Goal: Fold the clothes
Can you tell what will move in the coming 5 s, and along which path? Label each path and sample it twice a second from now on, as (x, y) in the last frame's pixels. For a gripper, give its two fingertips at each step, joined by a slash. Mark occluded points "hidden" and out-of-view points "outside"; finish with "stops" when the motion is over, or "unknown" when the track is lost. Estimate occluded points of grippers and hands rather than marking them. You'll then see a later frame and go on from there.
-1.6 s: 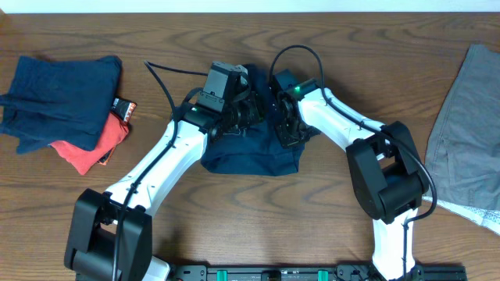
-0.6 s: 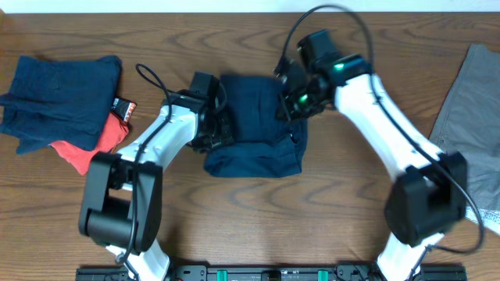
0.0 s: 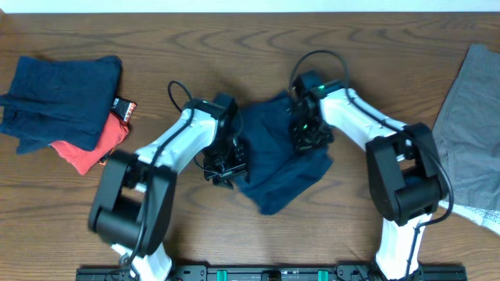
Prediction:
folded navy shorts: (279, 152) (289, 147) (299, 145) (310, 147) (314, 148) (314, 148) (302, 141) (220, 109) (111, 77) (58, 70) (59, 106)
robot's left gripper: (235, 185)/(249, 180) (229, 110)/(252, 109) (237, 139)/(258, 137) (244, 167)/(263, 165) (250, 127)/(280, 125) (270, 126)/(294, 123) (292, 137)/(293, 137) (193, 92)/(194, 92) (55, 61)/(56, 61) (27, 77)/(39, 68) (17, 89)/(52, 63)
robot's right gripper: (305, 146)/(305, 146) (316, 107)/(318, 107) (314, 149)/(317, 149) (335, 152)/(337, 152) (342, 148)/(343, 148) (342, 149)/(344, 149) (346, 151)/(347, 151) (375, 105)/(387, 106) (373, 112)/(384, 113) stops

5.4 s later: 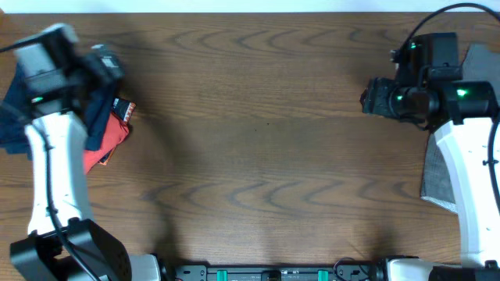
robot's left gripper: (80, 73)/(115, 56) (150, 145)/(188, 137) (139, 160)/(181, 153) (114, 177)/(164, 177) (111, 185)/(161, 185) (111, 185)/(161, 185) (111, 185)/(161, 185) (111, 185)/(161, 185) (111, 185)/(161, 185) (111, 185)/(161, 185) (113, 190)/(161, 186)
robot's right gripper: (364, 98)/(391, 104) (367, 128)/(407, 137) (375, 133)/(419, 139) (391, 176)/(442, 179) (385, 197)/(435, 201) (385, 187)/(435, 188) (372, 161)/(421, 156) (361, 158)/(405, 153) stops

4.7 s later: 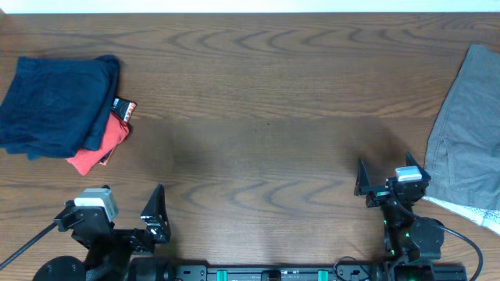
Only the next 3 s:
robot's left gripper: (111, 185)/(162, 185) (122, 183)/(167, 178) (127, 166)/(170, 163) (131, 160)/(173, 158) stops

